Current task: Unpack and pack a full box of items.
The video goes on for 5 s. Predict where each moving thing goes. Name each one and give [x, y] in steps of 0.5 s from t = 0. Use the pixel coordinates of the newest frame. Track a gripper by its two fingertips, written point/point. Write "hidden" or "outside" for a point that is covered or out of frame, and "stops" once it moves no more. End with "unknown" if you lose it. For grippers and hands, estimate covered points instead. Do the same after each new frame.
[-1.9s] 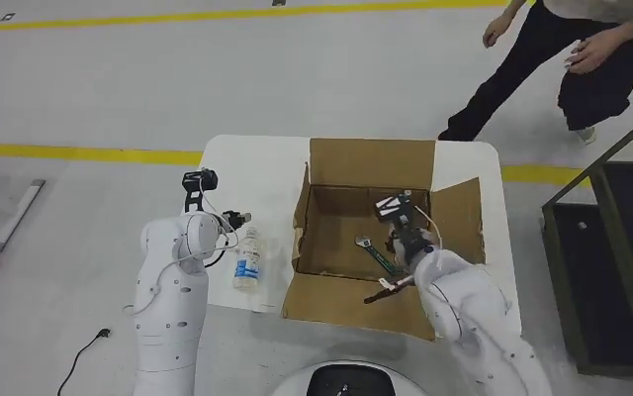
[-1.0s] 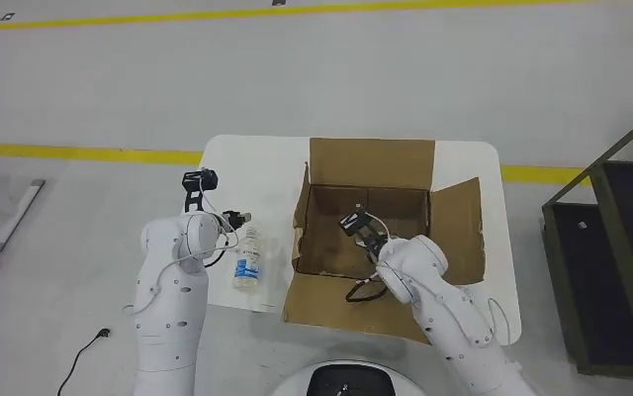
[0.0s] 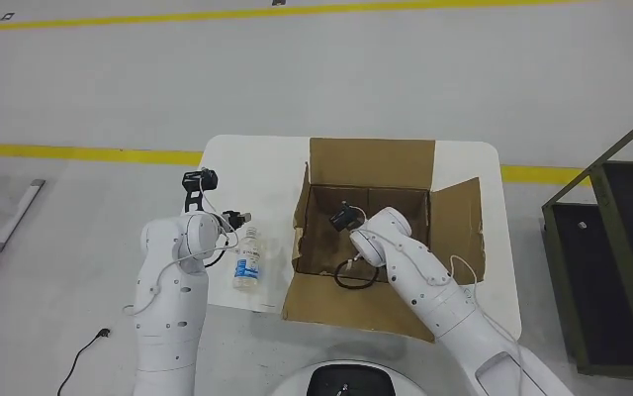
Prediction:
green-handled adjustable wrench: hidden hidden hidden hidden [360, 233] [356, 217] [364, 204] [387, 187] [467, 164] [521, 197] [516, 254]
robot's right gripper: [362, 256]/[380, 242] [367, 257]/[382, 245] [367, 259]/[380, 250] [368, 252]/[370, 250] [357, 234]/[359, 233] [351, 215]/[354, 214] [350, 211]/[352, 210] [378, 180]/[381, 179] [463, 155]/[466, 155] [519, 193]/[522, 193] [512, 254]/[515, 254]

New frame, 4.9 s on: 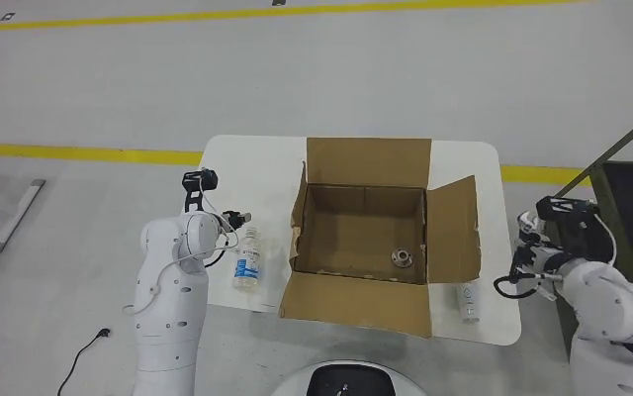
green-handled adjustable wrench: [522, 246] [494, 287] [478, 293] [468, 291] [463, 290] [463, 290] [463, 290] [463, 290] hidden [463, 290] [463, 290]
small clear bottle with pale label: [468, 299] [468, 299] [466, 299] [448, 299] [437, 299] [438, 299] [439, 299] [439, 299] [439, 299] hidden hidden
robot's right gripper: [517, 243]/[520, 244] [490, 283]/[493, 283] [473, 287]/[476, 287] [456, 285]/[471, 283] [483, 255]/[505, 256] [484, 176]/[484, 176] [406, 200]/[407, 200] [406, 214]/[406, 214] [391, 219]/[392, 219] [368, 232]/[369, 231] [367, 245]/[367, 245]

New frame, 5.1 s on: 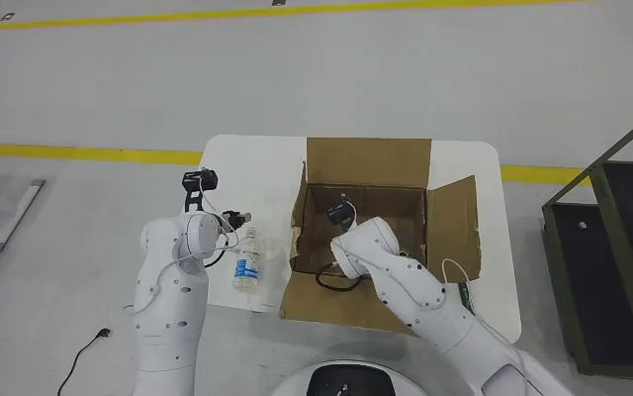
robot's right gripper: [371, 245]/[373, 244] [377, 250]/[398, 238] [381, 257]/[407, 244] [383, 264]/[408, 253] [380, 261]/[405, 250] [386, 260]/[410, 248] [388, 260]/[411, 248] [393, 264]/[413, 254] [391, 255]/[391, 254] [382, 239]/[382, 238] [381, 228]/[382, 228]

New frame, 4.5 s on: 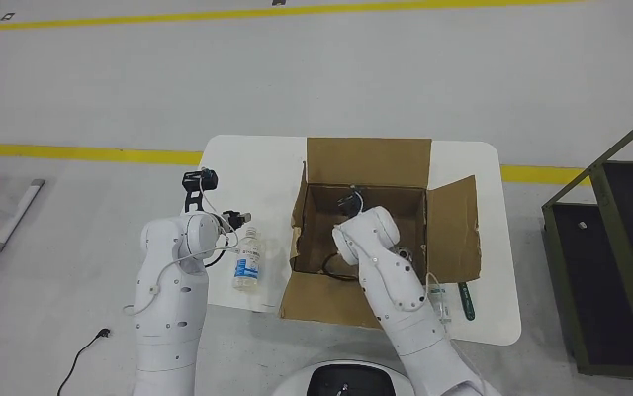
robot's left gripper: [199, 222]/[253, 216] [210, 218]/[264, 216] [227, 212]/[281, 222] [247, 202]/[297, 228] [270, 207]/[318, 233] [284, 213]/[306, 222] [301, 222]/[301, 222] [292, 210]/[292, 210] [278, 218]/[279, 217] [259, 218]/[291, 217] [225, 202]/[284, 212]
robot's right gripper: [382, 239]/[382, 238] [381, 228]/[382, 228] [374, 224]/[374, 224] [377, 230]/[377, 230] [378, 233]/[378, 233] [387, 233]/[387, 233] [391, 226]/[392, 226] [394, 225]/[395, 225] [391, 231]/[391, 231] [375, 221]/[407, 214] [370, 227]/[420, 209]

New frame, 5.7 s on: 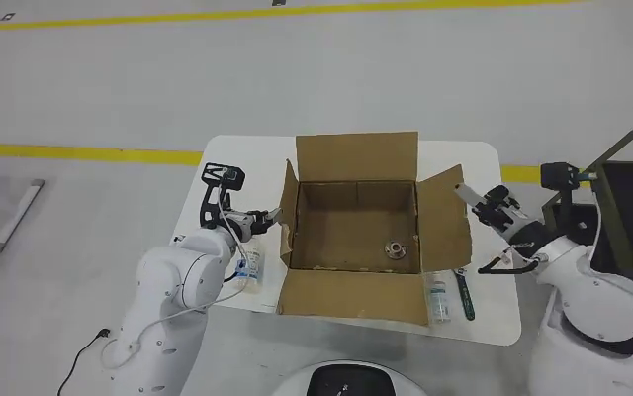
open cardboard box: [361, 227] [360, 223] [359, 219] [370, 213] stops
round metal flange: [396, 249] [395, 245] [394, 241] [399, 234] [400, 230] [401, 229] [401, 229] hidden hidden hidden hidden
robot's right gripper: [454, 189]/[490, 196] [454, 230]/[467, 245] [432, 238]/[432, 239] [442, 220]/[443, 220] [446, 196]/[472, 207] [452, 163]/[505, 170] [390, 177]/[420, 170] [392, 208]/[393, 207] [391, 211]/[392, 210] [387, 218]/[407, 211] [388, 226]/[412, 215]

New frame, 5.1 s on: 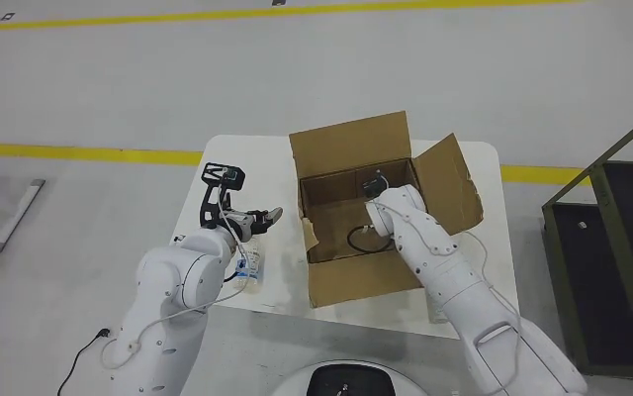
round metal flange: hidden hidden hidden hidden hidden hidden [393, 193] [416, 162] [473, 166] [524, 218] [497, 267]
robot's right gripper: [387, 228]/[411, 217] [388, 230]/[412, 220] [390, 231]/[408, 223] [381, 223]/[388, 220] [368, 223]/[375, 220] [369, 195]/[377, 193] [388, 194]/[397, 191] [402, 164]/[412, 161] [468, 160]/[480, 159] [527, 221]/[539, 223] [493, 270]/[503, 272]

